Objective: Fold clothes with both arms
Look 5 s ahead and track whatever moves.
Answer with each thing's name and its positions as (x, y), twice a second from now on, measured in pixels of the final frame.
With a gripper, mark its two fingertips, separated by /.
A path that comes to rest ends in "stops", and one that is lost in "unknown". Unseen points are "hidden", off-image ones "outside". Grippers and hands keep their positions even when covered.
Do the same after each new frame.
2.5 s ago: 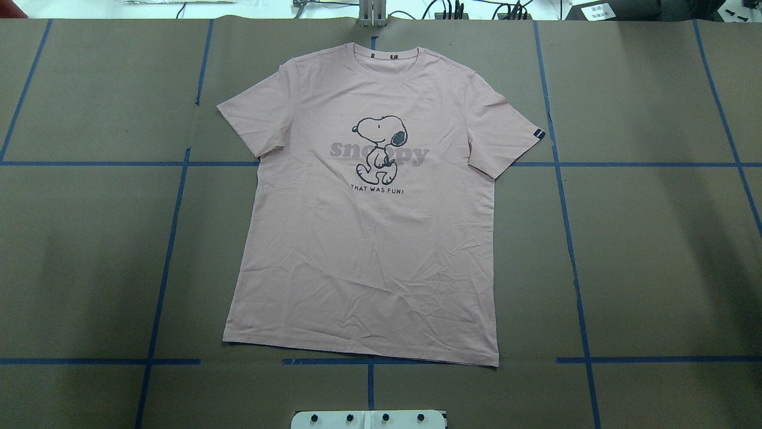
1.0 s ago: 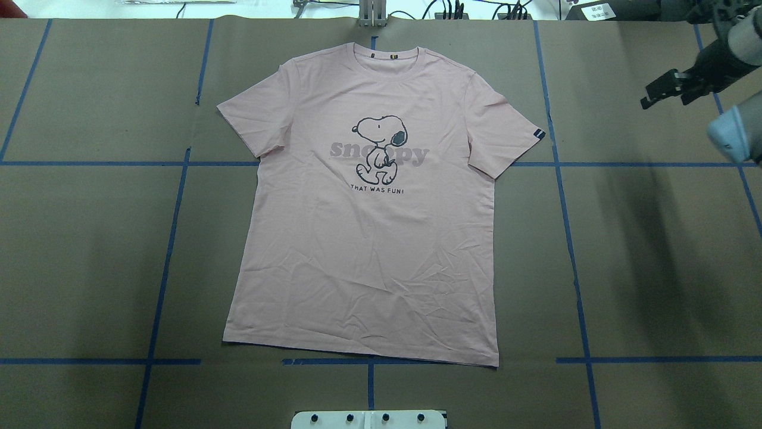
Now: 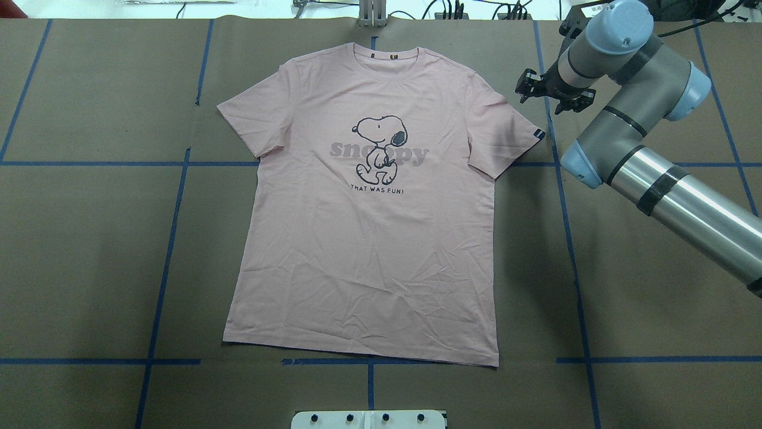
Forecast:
robot's left gripper: outside outside outside outside outside outside outside outside (28, 105)/(61, 108) (146, 115)/(185, 113) (184, 119)/(220, 116)
robot's right gripper: (523, 101)/(554, 111) (518, 114)/(546, 124) (528, 123)/(554, 132) (537, 130)/(541, 132) (529, 130)/(530, 131) (493, 111)/(494, 112) (449, 111)/(450, 111) (419, 107)/(439, 113) (419, 87)/(458, 100) (475, 74)/(516, 87) (532, 89)/(572, 98)

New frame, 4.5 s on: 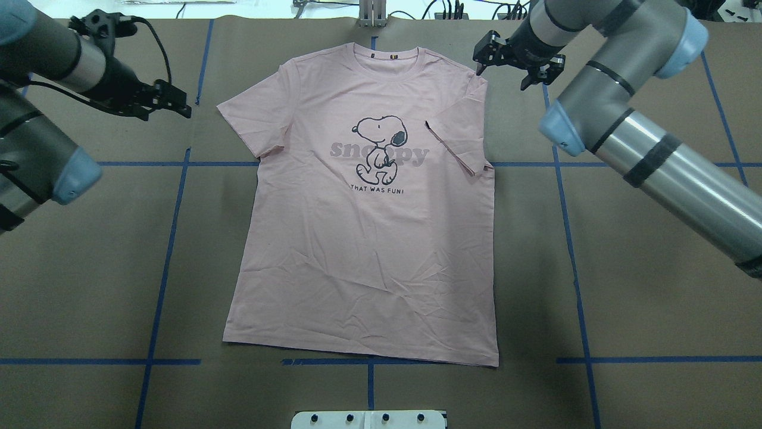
robot's left gripper: (149, 116)/(189, 114) (184, 118)/(220, 116) (183, 99)/(215, 97) (196, 86)/(224, 85) (199, 86)/(226, 86) (203, 92)/(229, 92) (210, 99)/(234, 99) (215, 103)/(235, 104) (220, 107)/(235, 107) (232, 104)/(232, 104) (247, 95)/(247, 95)
robot's right gripper: (478, 74)/(518, 87) (533, 89)/(573, 97) (552, 72)/(591, 80) stops

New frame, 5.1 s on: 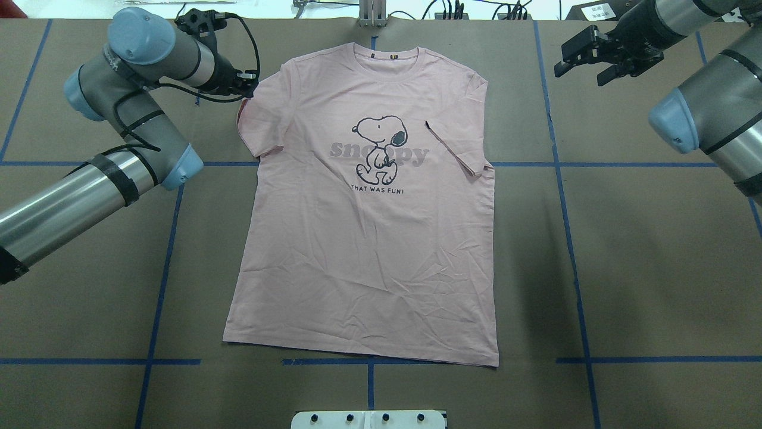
robot's left gripper: (253, 95)/(253, 95) (302, 102)/(302, 102) (329, 111)/(329, 111) (335, 105)/(336, 105) (311, 116)/(331, 107) (249, 129)/(274, 123) (198, 148)/(223, 144) (181, 157)/(207, 153) (163, 167)/(191, 162) (143, 181)/(173, 175) (147, 180)/(177, 173)
robot's right gripper: (556, 74)/(595, 82) (554, 74)/(594, 82) (551, 77)/(591, 85) (549, 78)/(588, 86) (517, 82)/(558, 94) (438, 157)/(480, 175) (439, 240)/(478, 260) (458, 275)/(493, 300) (458, 317)/(493, 346) (458, 340)/(491, 367) (473, 341)/(505, 367)

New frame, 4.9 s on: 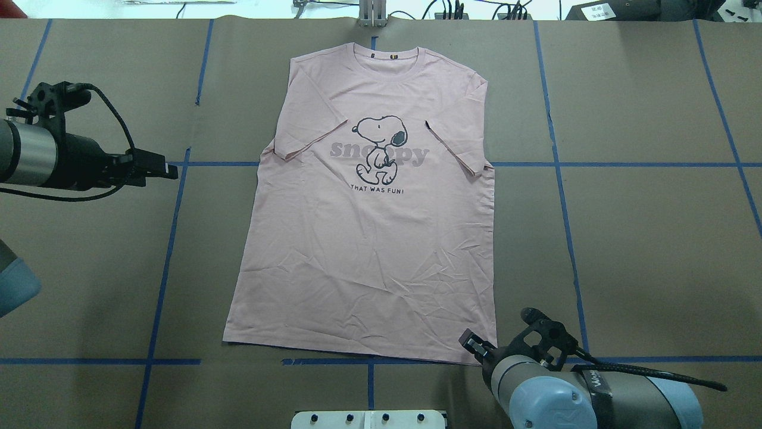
robot's left gripper: (147, 180)/(177, 173) (147, 180)/(178, 173) (147, 181)/(177, 174) (155, 190)/(185, 180) (193, 253)/(222, 237) (210, 324)/(240, 309) (210, 344)/(240, 330) (211, 346)/(240, 333) (216, 345)/(237, 335) (221, 343)/(233, 337) (233, 339)/(234, 339)
robot's right gripper: (471, 341)/(504, 367) (477, 344)/(505, 367) (484, 351)/(495, 360) (484, 355)/(485, 356) (481, 352)/(482, 353) stops

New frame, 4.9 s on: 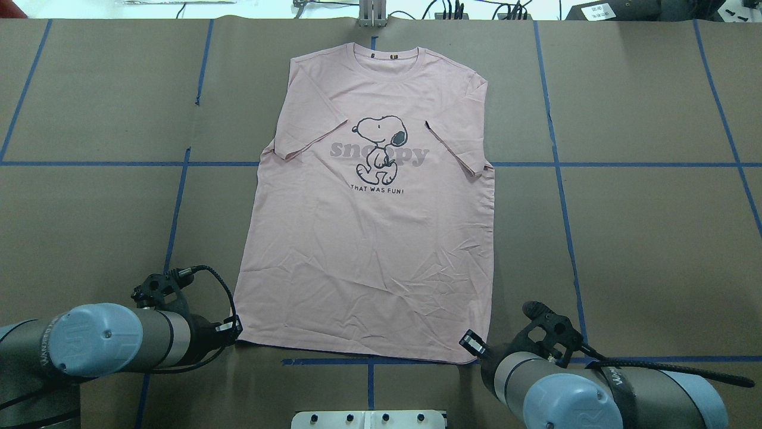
pink Snoopy T-shirt: (373, 209) (373, 214) (377, 246) (377, 242) (375, 196) (368, 173) (366, 166) stops
robot's left gripper: (232, 339)/(232, 339) (235, 340)/(235, 340) (234, 393)/(234, 392) (233, 350)/(234, 350) (244, 209)/(244, 208) (229, 120)/(229, 120) (240, 97)/(241, 97) (248, 96)/(249, 96) (251, 98)/(252, 98) (252, 100)/(257, 97) (242, 95)/(259, 87)
robot's right gripper: (479, 351)/(480, 351) (485, 355)/(485, 355) (510, 387)/(511, 387) (514, 329)/(515, 329) (482, 225)/(483, 225) (483, 148)/(484, 149) (474, 124)/(475, 125) (479, 111)/(480, 112) (482, 107)/(483, 107) (480, 105)/(483, 107) (465, 105)/(498, 121)

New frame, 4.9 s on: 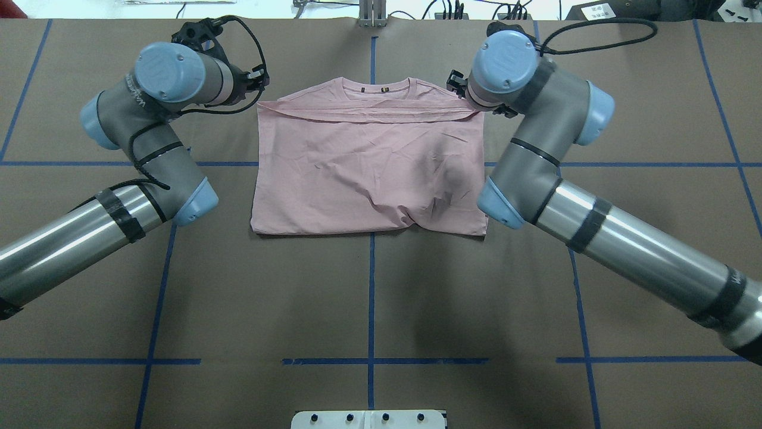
pink Snoopy T-shirt: (370, 162) (370, 162) (370, 162) (370, 162) (370, 162) (370, 162) (370, 162) (370, 162) (376, 170) (395, 201) (423, 260)
robot's right gripper: (463, 99)/(494, 113) (467, 170)/(502, 193) (478, 215)/(505, 234) (473, 223)/(496, 238) (474, 227)/(484, 233) (475, 227)/(485, 233) (472, 224)/(492, 238) (473, 228)/(489, 238) (482, 232)/(482, 233) (508, 302)/(509, 303) outside

